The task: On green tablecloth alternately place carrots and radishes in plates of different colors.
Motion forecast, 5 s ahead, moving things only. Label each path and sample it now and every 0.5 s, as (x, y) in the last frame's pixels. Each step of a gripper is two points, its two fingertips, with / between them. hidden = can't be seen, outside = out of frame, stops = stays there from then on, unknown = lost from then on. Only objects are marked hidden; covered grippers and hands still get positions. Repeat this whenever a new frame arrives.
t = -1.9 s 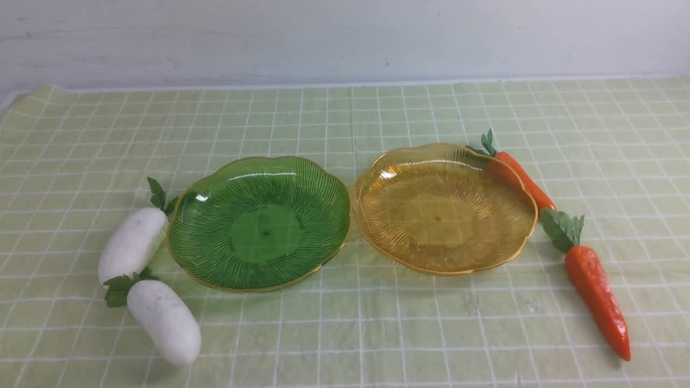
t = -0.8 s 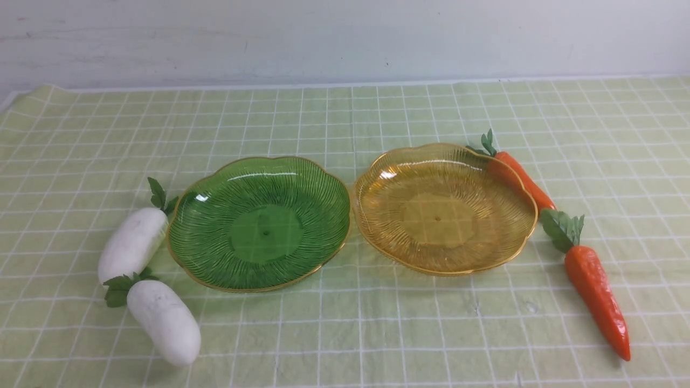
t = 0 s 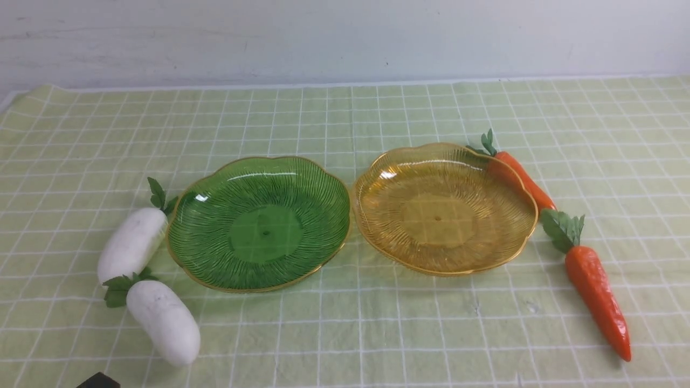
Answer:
orange toy carrot: (591, 285) (591, 285) (591, 285) (591, 285) (601, 269) (527, 202) (443, 195) (437, 205) stops
robot's left gripper: (107, 380)/(107, 380) outside outside outside outside stops
robot's right gripper: outside outside (620, 285)/(621, 285) (595, 274)/(617, 272) (589, 296)/(613, 293) (528, 174)/(547, 170) (444, 197)/(472, 186) (492, 131)/(532, 122) (564, 217)/(603, 214) (551, 229)/(587, 228) (543, 227)/(569, 223)

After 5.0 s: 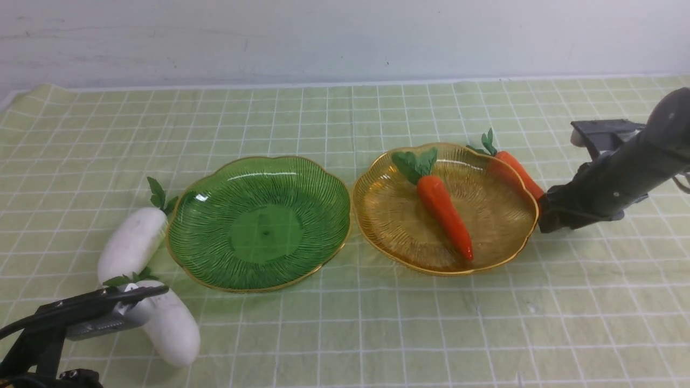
orange toy carrot: (519, 180) (519, 180) (519, 180) (520, 180) (521, 179) (521, 178) (488, 185) (475, 200) (475, 209) stops
robot's left gripper: outside outside outside outside outside outside outside outside (141, 367)/(163, 362) (131, 342)/(179, 323) (140, 349)/(183, 330)
robot's right gripper: (543, 227)/(569, 223) (570, 226)/(573, 225) (610, 179)/(610, 179) (557, 218)/(579, 214) (546, 218)/(568, 212) (571, 205)/(582, 202) (551, 194)/(563, 195) (477, 241)/(512, 243) (528, 191)/(562, 192) (647, 296)/(659, 292) (669, 338)/(680, 333)

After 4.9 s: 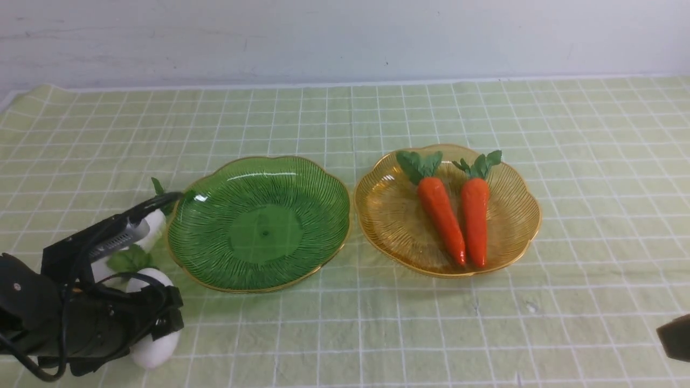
white toy radish: (150, 311) (157, 325) (216, 282) (275, 239) (273, 220) (263, 211) (263, 211) (263, 211) (263, 211) (272, 216) (278, 219)
white toy radish: (132, 240) (133, 240) (133, 240) (133, 240) (133, 240) (133, 240) (131, 238) (142, 198) (194, 190) (220, 208) (233, 219)
robot's left gripper: (138, 340)/(183, 319) (136, 371)/(177, 360) (158, 252)/(198, 242) (246, 238)/(287, 234) (103, 212)/(152, 221) (67, 250)/(113, 252) (94, 263)/(134, 264) (29, 206)/(73, 209) (160, 225)/(196, 223) (173, 230)/(212, 229) (173, 230)/(212, 228)
robot's right gripper: (669, 340)/(680, 334) (669, 338)/(681, 333) (666, 322)/(677, 317) (666, 318)/(677, 313) (668, 318)/(679, 312) (667, 312)/(678, 307) (667, 309)/(678, 303) (667, 307)/(678, 302) (668, 306)/(679, 301) outside outside

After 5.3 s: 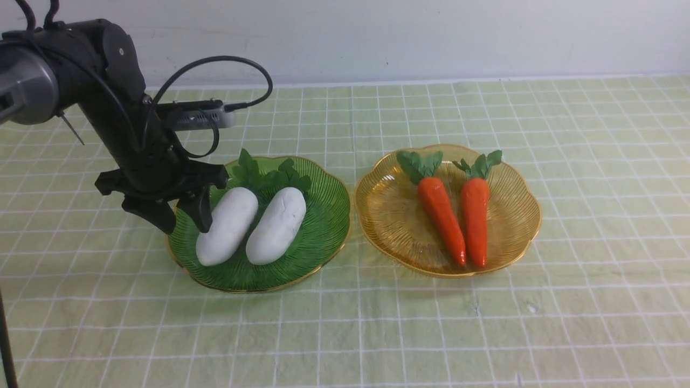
robot's left gripper: (175, 230)/(206, 229) (191, 146)/(191, 146) (166, 103)/(166, 103) (79, 128)/(79, 128) (3, 298)/(3, 298) outside outside outside stops

